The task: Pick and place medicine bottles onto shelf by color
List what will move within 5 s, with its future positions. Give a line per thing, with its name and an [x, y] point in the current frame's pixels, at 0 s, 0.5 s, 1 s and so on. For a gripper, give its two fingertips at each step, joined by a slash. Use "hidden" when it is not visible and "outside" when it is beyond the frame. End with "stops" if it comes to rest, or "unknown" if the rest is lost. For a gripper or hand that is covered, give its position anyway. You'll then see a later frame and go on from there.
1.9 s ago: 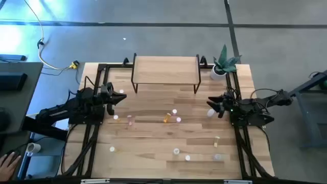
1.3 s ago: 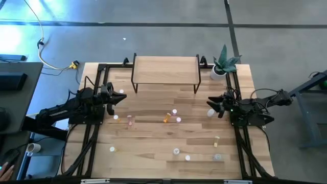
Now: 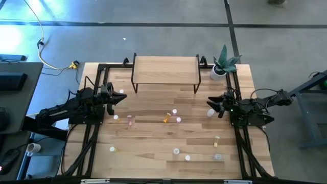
robot's right gripper: [206, 102]/[208, 98] [206, 102]/[208, 98] [206, 102]/[208, 98] [206, 102]/[208, 98] [207, 101]/[207, 98] [212, 92]/[213, 88] [202, 94]/[206, 89] [189, 105]/[192, 99] [176, 109]/[179, 104] [172, 108]/[176, 103] [173, 112]/[176, 107]

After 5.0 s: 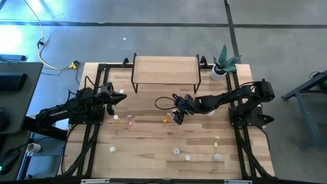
pink bottle with white cap: [174, 112] [174, 112] [174, 112] [174, 112] [173, 110] [167, 102] [167, 77] [180, 55] hidden hidden hidden
robot's right gripper: [173, 112]/[176, 107] [173, 113]/[176, 108] [172, 114]/[175, 109] [173, 113]/[175, 110] [171, 112]/[173, 110] [164, 101]/[166, 99] [165, 76]/[167, 74] [177, 55]/[180, 53] [178, 60]/[181, 58] [178, 62]/[181, 60] [178, 63]/[180, 61]

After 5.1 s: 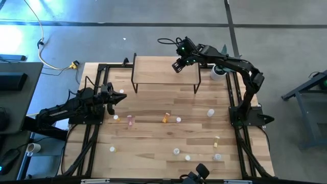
robot's left gripper: [127, 96]/[127, 96] [127, 94]/[127, 95] [127, 93]/[127, 97] [124, 89]/[124, 93] [123, 90]/[123, 94] [125, 93]/[125, 96] [124, 99]/[124, 101] [117, 113]/[117, 114] [116, 114]/[116, 118] stops
robot's right gripper: [178, 63]/[180, 61] [177, 64]/[181, 61] [177, 61]/[182, 58] [179, 56]/[183, 52] [181, 54]/[185, 51] [181, 54]/[185, 51] [183, 58]/[187, 54] stops

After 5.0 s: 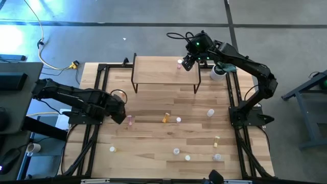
robot's left gripper: [114, 114]/[117, 116] [112, 111]/[116, 112] [112, 114]/[116, 115] [114, 116]/[118, 117] [115, 117]/[119, 118] [115, 118]/[118, 119] [124, 111]/[126, 113] [131, 84]/[133, 86] [127, 56]/[130, 58] [133, 53]/[135, 55] [139, 59]/[141, 61]
robot's right gripper: [184, 59]/[188, 54] [184, 59]/[188, 54] [184, 59]/[188, 55] [184, 59]/[188, 55] [184, 59]/[188, 55] [184, 59]/[188, 55] [184, 59]/[188, 55] [184, 59]/[188, 55] [184, 58]/[189, 55] [189, 53]/[193, 50] [190, 52]/[195, 49]

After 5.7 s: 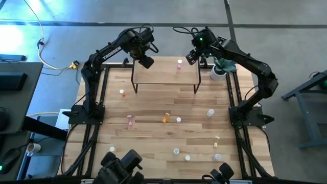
robot's left gripper: [140, 61]/[142, 63] [140, 61]/[142, 63] [141, 60]/[144, 63] [139, 57]/[143, 60] [135, 55]/[138, 58] [138, 71]/[141, 74] [140, 81]/[142, 85] stops
robot's right gripper: [191, 53]/[195, 50] [191, 53]/[195, 50] [191, 53]/[195, 50] [191, 54]/[196, 51] [187, 64]/[191, 61] [182, 81]/[186, 77] [181, 100]/[185, 96] [180, 124]/[184, 118] [180, 144]/[181, 135] [177, 156]/[176, 147] [176, 156]/[175, 147]

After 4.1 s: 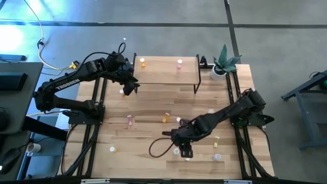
clear bottle with white cap: [176, 151] hidden hidden hidden hidden [169, 102] [177, 81] [192, 56] hidden hidden hidden
robot's left gripper: [138, 82]/[140, 85] [138, 82]/[139, 86] [138, 82]/[139, 86] [138, 82]/[139, 86] [136, 78]/[138, 82] [136, 76]/[137, 80] stops
robot's right gripper: [179, 147]/[179, 138] [177, 156]/[176, 147] [177, 156]/[176, 147] [175, 152]/[175, 147] [171, 141]/[171, 136] [168, 113]/[169, 109] [177, 81]/[179, 78] [193, 54]/[196, 51] [193, 55]/[196, 52] [191, 64]/[194, 61] [191, 66]/[193, 62]

